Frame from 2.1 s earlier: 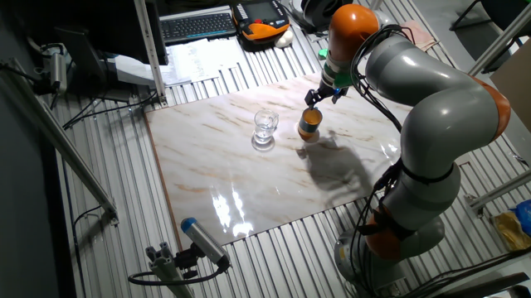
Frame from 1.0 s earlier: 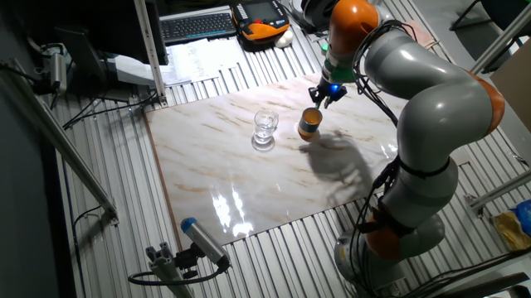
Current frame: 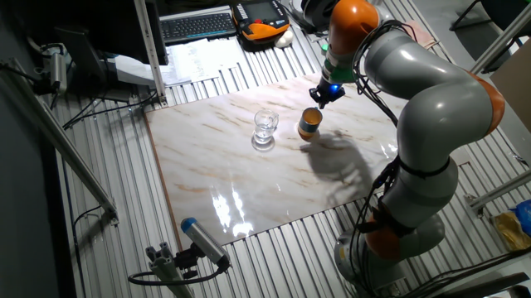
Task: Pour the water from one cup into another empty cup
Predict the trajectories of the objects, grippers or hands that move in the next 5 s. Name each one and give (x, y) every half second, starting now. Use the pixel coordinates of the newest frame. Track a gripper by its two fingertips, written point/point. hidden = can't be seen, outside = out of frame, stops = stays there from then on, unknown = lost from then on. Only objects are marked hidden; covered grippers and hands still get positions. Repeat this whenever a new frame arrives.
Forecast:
gripper: (320, 107)/(320, 107) (320, 107)/(320, 107) (319, 107)/(319, 107) (316, 106)/(316, 106) (311, 107)/(311, 107) (307, 109)/(307, 109) (304, 110)/(304, 110) (300, 113)/(300, 113) (297, 114)/(297, 114) (295, 116)/(295, 116) (293, 118)/(293, 118)

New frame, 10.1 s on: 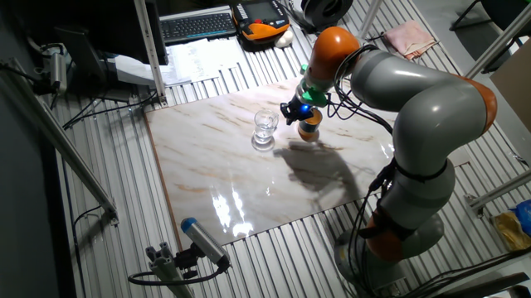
gripper: (288, 122)/(288, 122) (288, 122)/(288, 122) (288, 122)/(288, 122) (288, 122)/(288, 122) (288, 122)/(288, 122) (287, 122)/(287, 122) (286, 120)/(286, 120) (286, 119)/(286, 119) (284, 116)/(284, 116) (281, 111)/(281, 111) (281, 109)/(281, 109)

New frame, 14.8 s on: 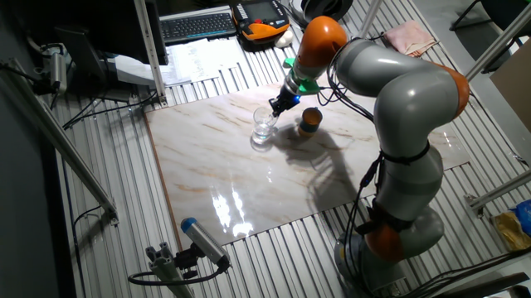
clear glass cup: (264, 124) (265, 122) (267, 119) (273, 117) (278, 114) (284, 112) (286, 113) (288, 113) (290, 115) (293, 116) (295, 118)
gripper: (274, 115)/(275, 115) (275, 112)/(276, 112) (276, 111)/(277, 111) (280, 108)/(281, 108) (287, 105)/(288, 105) (293, 104)/(294, 104) (295, 104)/(296, 104) (297, 105)/(298, 105) (299, 106)/(300, 106) stops

